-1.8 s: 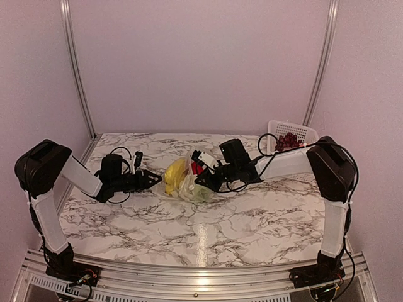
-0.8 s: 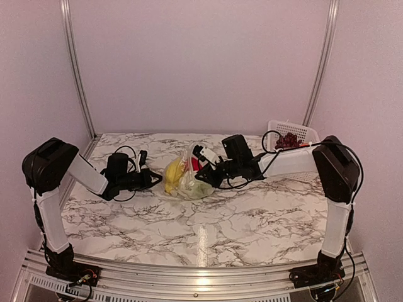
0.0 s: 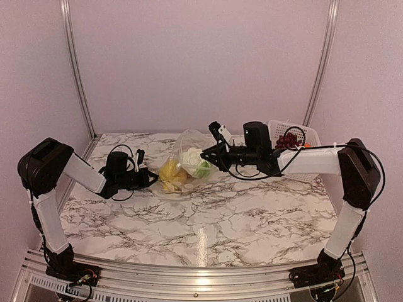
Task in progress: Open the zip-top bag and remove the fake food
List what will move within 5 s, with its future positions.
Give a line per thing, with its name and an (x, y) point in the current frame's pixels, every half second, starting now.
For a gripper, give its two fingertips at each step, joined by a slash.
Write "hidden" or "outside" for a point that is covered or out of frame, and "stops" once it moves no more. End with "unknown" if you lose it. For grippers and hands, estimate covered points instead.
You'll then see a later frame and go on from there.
clear zip-top bag: (187, 164) (188, 167) (186, 169) (184, 169) (184, 170) (184, 170) (184, 173) (184, 175) stops
white fake cauliflower: (196, 162) (192, 158) (224, 148) (266, 133) (284, 148) (288, 160) (288, 160) (288, 160) (288, 160) hidden hidden
yellow fake corn cob: (174, 181) (172, 181) (170, 181) (168, 180) (168, 180) (169, 181) (170, 181) (170, 182) (172, 182) (175, 185) (178, 188)
robot's left gripper: (158, 178)/(158, 178) (158, 177)/(158, 177) (153, 173)/(153, 173) (151, 171)/(151, 171) (151, 172)/(151, 171) (152, 172)/(152, 172) (152, 172)/(153, 172) (154, 171)/(154, 171) (156, 170)/(156, 170) (164, 174)/(165, 174) (169, 173)/(169, 173)
robot's right gripper: (202, 155)/(203, 154) (194, 149)/(195, 148) (216, 140)/(217, 139) (269, 127)/(270, 126) (291, 142)/(292, 142) (285, 141)/(294, 140) (236, 146)/(243, 141) (205, 173)/(207, 167) (191, 178)/(193, 173) (185, 181)/(189, 170) (184, 180)/(189, 169)

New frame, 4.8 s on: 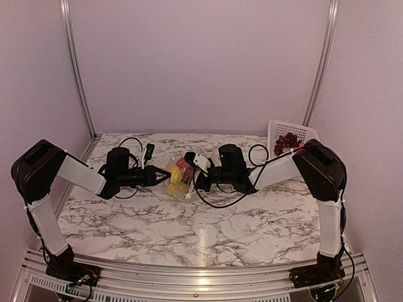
yellow fake corn cob: (178, 188) (179, 187) (179, 187) (179, 186) (184, 188) (190, 184) (189, 172) (196, 174) (225, 165) (264, 143) (281, 145)
yellow oblong fake vegetable: (174, 174) (173, 174) (172, 174) (171, 175) (172, 176) (177, 176) (181, 178) (175, 179) (171, 177) stops
robot's left gripper: (170, 175)/(170, 175) (169, 171)/(169, 171) (168, 172)/(168, 172) (166, 172)/(166, 172) (166, 172)/(166, 172) (158, 170)/(158, 170) (160, 172)/(160, 172) (151, 169)/(151, 169) stops
robot's right gripper: (182, 181)/(187, 169) (189, 180)/(194, 169) (178, 188)/(182, 175) (186, 189)/(189, 177) (191, 197)/(192, 189) (199, 190)/(202, 183) (198, 180)/(202, 173) (202, 186)/(207, 180) (226, 175)/(231, 171) (264, 149)/(271, 147) (285, 147)/(292, 147)

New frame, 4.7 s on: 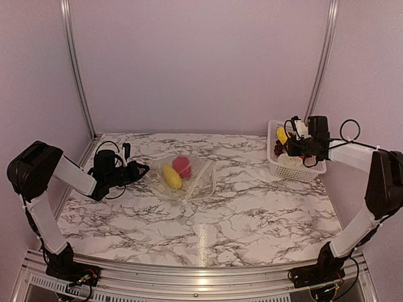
yellow fake corn cob: (284, 138) (278, 152) hidden hidden (276, 157) (276, 157) (276, 157) (276, 157) (276, 157) (276, 157) hidden
yellow oblong fake vegetable: (172, 177) (172, 177) (172, 177) (172, 177) (173, 177) (177, 177) (176, 178) (176, 179) (182, 178) (202, 172) (233, 155)
robot's left gripper: (148, 168)/(148, 168) (149, 168)/(149, 168) (149, 168)/(149, 168) (149, 168)/(149, 168) (150, 167)/(150, 167) (158, 170)/(158, 169) (164, 171)/(164, 171) (164, 172)/(164, 172) (149, 167)/(149, 167) (144, 168)/(145, 167) (144, 167)/(144, 167)
robot's right gripper: (283, 146)/(291, 146) (280, 152)/(291, 152) (266, 145)/(277, 143) (222, 166)/(229, 161) (204, 185)/(208, 180) (186, 185)/(191, 180) (178, 179)/(185, 172) (175, 181)/(180, 176) (186, 183)/(191, 178) (204, 182)/(208, 178) (234, 162)/(239, 159)

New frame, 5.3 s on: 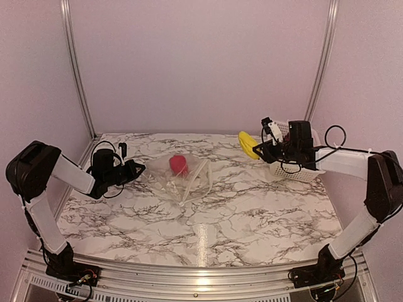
yellow oblong fake vegetable: (249, 145) (278, 137) (281, 146) hidden hidden hidden (282, 146) stops
robot's left gripper: (144, 167)/(144, 167) (144, 169)/(145, 169) (144, 169)/(145, 169) (145, 168)/(145, 168) (146, 168)/(146, 168) (146, 168)/(146, 168) (148, 167)/(148, 167) (154, 170)/(154, 170) (149, 169)/(157, 166) (159, 147)/(168, 144) (175, 158)/(182, 156)
robot's right gripper: (254, 149)/(258, 147) (280, 140)/(286, 140) (279, 144)/(291, 143) (266, 141)/(276, 140) (236, 158)/(242, 155) (215, 177)/(221, 172) (200, 184)/(205, 179) (195, 177)/(200, 173) stops

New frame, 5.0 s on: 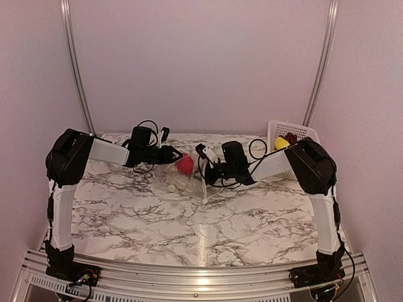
clear zip-top bag: (186, 177) (189, 176) (191, 175) (190, 181) (189, 183) (189, 184) (192, 188) (195, 193) (191, 193) stops
red fake bell pepper: (184, 164) (187, 167) (188, 167) (187, 168) (187, 169) (188, 171) (189, 178) (190, 187) (187, 187) stops
robot's left gripper: (176, 158)/(182, 156) (184, 164)/(185, 164) (187, 166)/(188, 166) (174, 169)/(175, 169) (173, 147)/(180, 145) (186, 160)/(192, 159) (198, 169)/(199, 169) (201, 174)/(202, 174) (169, 162)/(176, 160) (181, 177)/(187, 176) (187, 181)/(190, 181)
robot's right gripper: (192, 175)/(198, 169) (191, 173)/(198, 165) (189, 169)/(197, 161) (195, 185)/(201, 177) (193, 193)/(198, 185) (194, 180)/(202, 172) (195, 187)/(204, 175) (197, 194)/(203, 181) (199, 203)/(204, 191) (199, 194)/(206, 181) (194, 196)/(199, 181)

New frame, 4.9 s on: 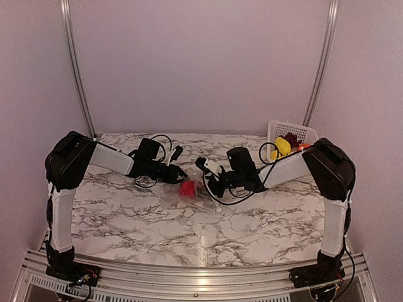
clear zip-top bag: (191, 192) (188, 193) (188, 191) (189, 187) (191, 187) (182, 181) stops
red fake bell pepper: (188, 189) (187, 191) (191, 193) (198, 187) (199, 181) (211, 176) (224, 165) (266, 137) (293, 135) (299, 147) (300, 148)
robot's left gripper: (186, 180)/(189, 180) (191, 179)/(192, 179) (178, 178)/(178, 178) (173, 173)/(173, 173) (178, 169)/(178, 169) (165, 165)/(165, 165) (162, 165)/(162, 165) (162, 164)/(162, 165) (161, 163)/(162, 163) (162, 163)/(162, 163) (165, 160)/(166, 160)
robot's right gripper: (195, 193)/(201, 178) (191, 199)/(195, 185) (197, 200)/(199, 190) (204, 194)/(208, 184) (204, 185)/(209, 176) (215, 182)/(220, 175) (230, 170)/(234, 164) (269, 140)/(276, 138) (293, 137)/(302, 138) (290, 133)/(305, 135) (275, 132)/(288, 132)

